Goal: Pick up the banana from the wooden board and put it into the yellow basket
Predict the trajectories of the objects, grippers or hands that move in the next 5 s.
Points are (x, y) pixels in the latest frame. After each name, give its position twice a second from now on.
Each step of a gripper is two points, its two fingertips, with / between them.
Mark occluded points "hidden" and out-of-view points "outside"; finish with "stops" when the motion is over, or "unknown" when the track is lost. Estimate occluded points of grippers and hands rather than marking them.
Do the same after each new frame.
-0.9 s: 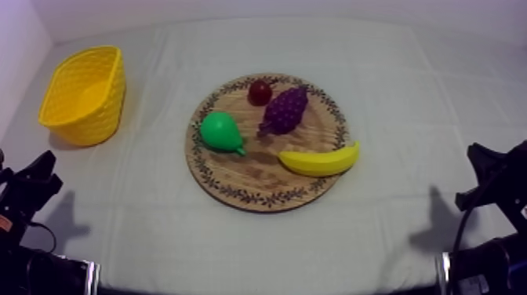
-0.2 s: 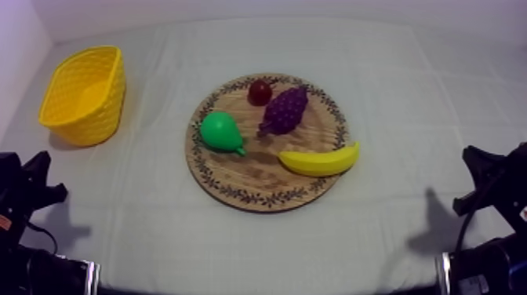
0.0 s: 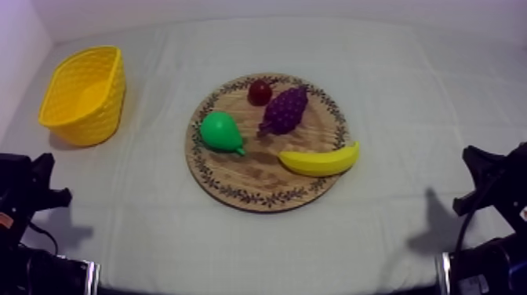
robot's left gripper: (51, 158)/(52, 158) (50, 108)/(50, 108) (101, 16)/(101, 16) (223, 40)/(223, 41) (259, 117)/(259, 118) (258, 122)/(259, 133) (246, 105)/(269, 159) (262, 120)/(282, 167) (284, 137)/(303, 179) (299, 143)/(320, 179) (311, 149)/(330, 178)

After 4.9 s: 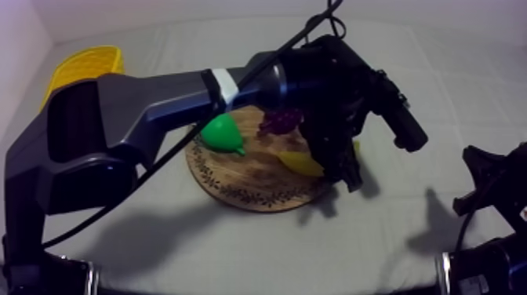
yellow toy banana: (319, 162) (313, 164) (261, 101) (149, 45) (87, 59) (77, 88) hidden hidden hidden hidden hidden
robot's left gripper: (312, 146)/(331, 178) (310, 158)/(322, 175) (279, 104)/(294, 120) (139, 27)/(156, 36) (70, 60)/(86, 62) (78, 87)/(93, 87) (86, 95)/(104, 95) (96, 72)/(104, 72) (59, 65)/(59, 66) (46, 147)/(46, 147) (44, 158)/(45, 158)

